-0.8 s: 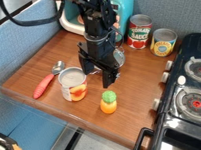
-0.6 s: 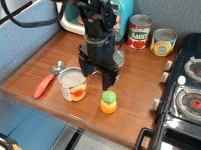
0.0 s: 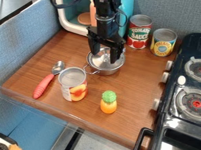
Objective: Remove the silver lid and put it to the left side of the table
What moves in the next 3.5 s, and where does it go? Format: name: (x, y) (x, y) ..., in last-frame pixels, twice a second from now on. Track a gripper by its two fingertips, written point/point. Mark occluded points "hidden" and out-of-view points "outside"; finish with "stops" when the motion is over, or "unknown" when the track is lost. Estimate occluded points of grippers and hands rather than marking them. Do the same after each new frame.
silver lid: (106, 59) (106, 59) (106, 59) (102, 53) (89, 43) (76, 40) (75, 46) (76, 50)
black robot gripper: (95, 54)/(113, 63) (96, 55)/(111, 62) (99, 56)/(107, 60) (98, 52)/(102, 54) (86, 41)/(90, 43) (73, 38)/(76, 40) (72, 46)/(75, 47) (73, 49)/(76, 50)

